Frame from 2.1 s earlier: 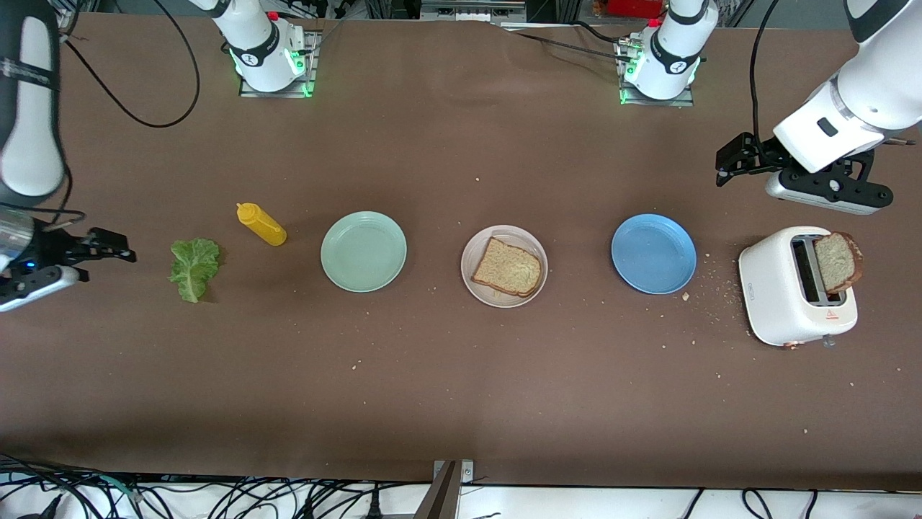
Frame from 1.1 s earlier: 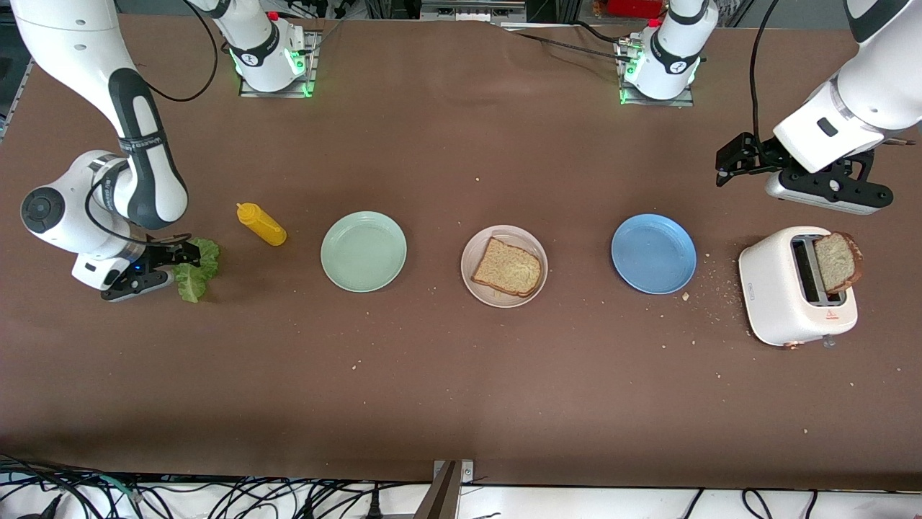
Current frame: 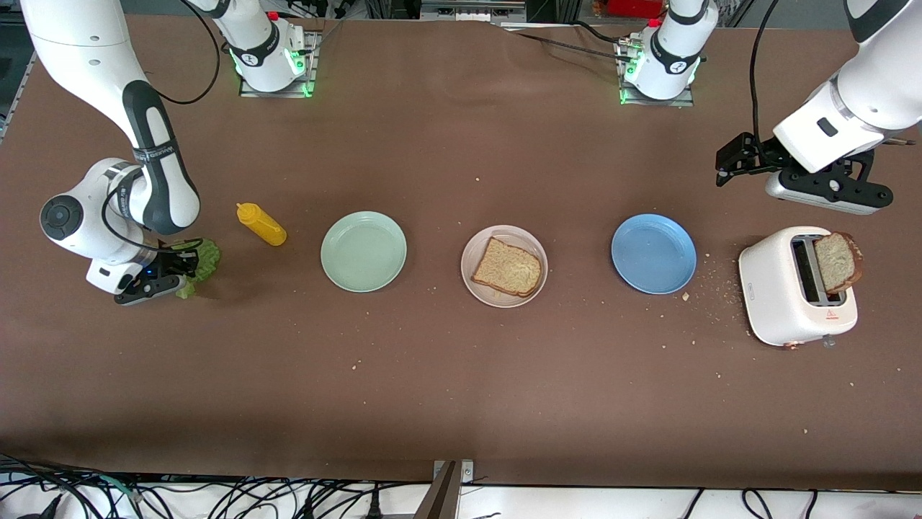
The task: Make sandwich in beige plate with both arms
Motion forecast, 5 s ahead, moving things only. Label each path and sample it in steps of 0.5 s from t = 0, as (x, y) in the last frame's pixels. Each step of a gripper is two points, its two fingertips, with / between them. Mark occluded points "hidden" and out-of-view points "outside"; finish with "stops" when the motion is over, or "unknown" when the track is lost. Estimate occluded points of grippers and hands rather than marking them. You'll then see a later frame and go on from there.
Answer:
green lettuce leaf: (196, 267) (181, 275) (183, 260) (265, 235) (375, 229) (462, 243) (503, 262) (511, 268) (510, 273) (509, 279) (509, 281)
robot's right gripper: (186, 274)/(191, 273) (174, 286)/(177, 285) (156, 272)/(159, 271) (263, 243)/(267, 244) (365, 238)/(368, 239) (449, 248)/(451, 250) (492, 272)/(494, 273) (494, 275)/(496, 277) (496, 271)/(505, 276) (476, 262)/(506, 278) (422, 259)/(460, 276)

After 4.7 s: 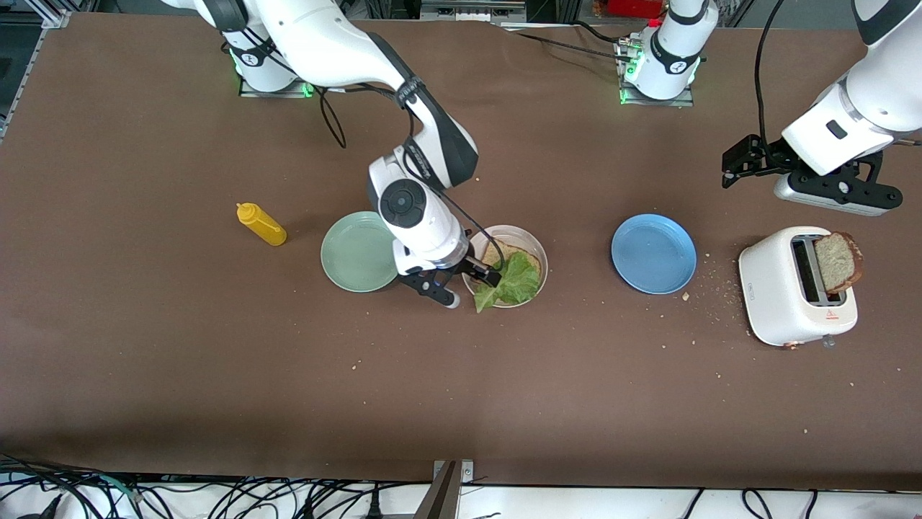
robot's left gripper: (726, 182)/(783, 194) (726, 182)/(783, 194) (726, 182)/(783, 194) (726, 182)/(783, 194) (726, 182)/(783, 194) (726, 182)/(783, 194) (726, 182)/(783, 194) (726, 182)/(783, 194) (726, 182)/(783, 194) (725, 183)/(782, 194) (746, 209)/(803, 216)
robot's right gripper: (453, 263)/(487, 279) (378, 260)/(421, 272) (287, 271)/(338, 271) (239, 284)/(293, 277) (208, 292)/(263, 282) (152, 294)/(208, 283) (143, 291)/(198, 280) (148, 290)/(202, 279) (149, 290)/(202, 278) (145, 289)/(199, 278) (146, 282)/(198, 272)

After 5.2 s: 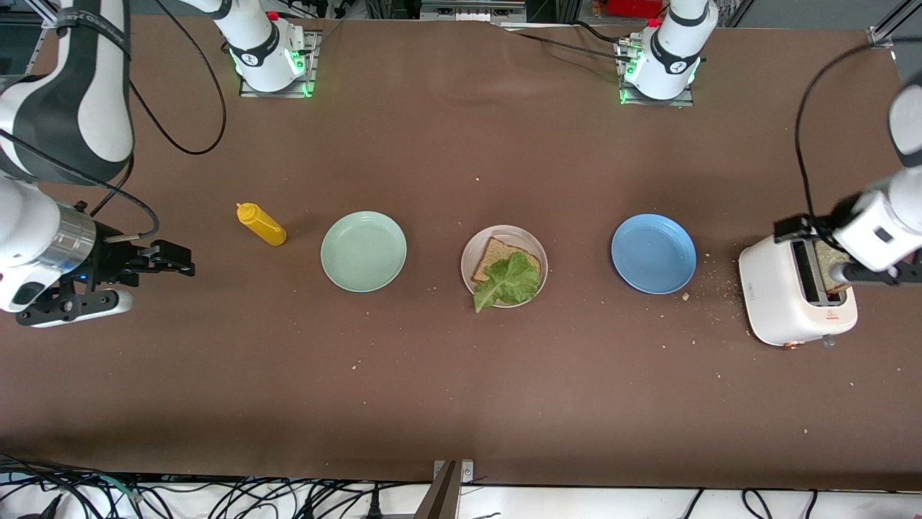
brown bread slice: (836, 264) (836, 264) (835, 264) (833, 264) (832, 254) (794, 225) (655, 225) (553, 243) (518, 262) (510, 265) (509, 264)
robot's left gripper: (774, 235)/(828, 237) (819, 263)/(871, 261) (817, 262)/(862, 260) (832, 261)/(844, 260) (851, 252)/(856, 252) (814, 212)/(818, 213) (657, 212)/(660, 213) (569, 250)/(570, 250) (536, 262)/(536, 263) (523, 264)/(524, 265) (524, 259)/(526, 267)
robot's right gripper: (140, 280)/(191, 270) (118, 264)/(171, 257) (120, 258)/(173, 251) (122, 258)/(174, 251) (125, 257)/(177, 250) stops

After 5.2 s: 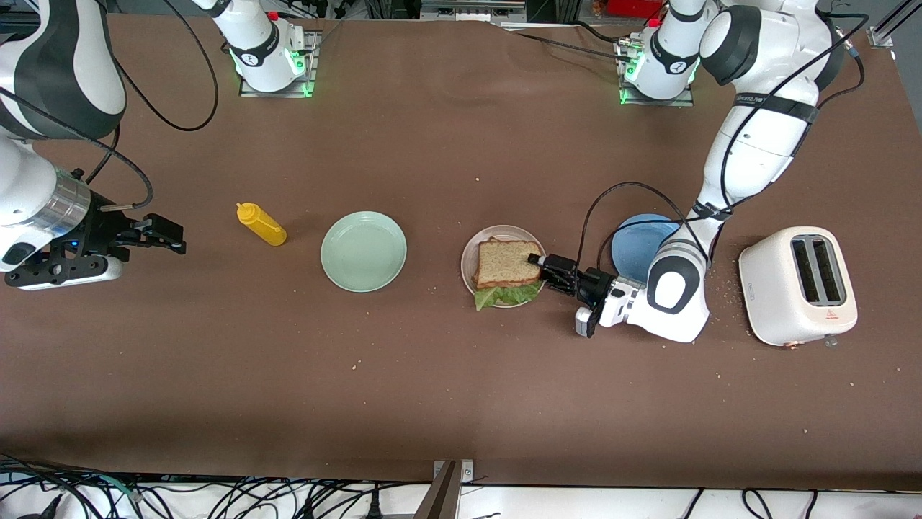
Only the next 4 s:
robot's left gripper: (528, 258)/(531, 270) (543, 263)/(548, 281) (568, 238)/(581, 261) (628, 202)/(670, 228) (714, 170)/(774, 185) (722, 160)/(781, 173) (725, 163)/(785, 175) (738, 164)/(797, 174) (742, 165)/(802, 174)

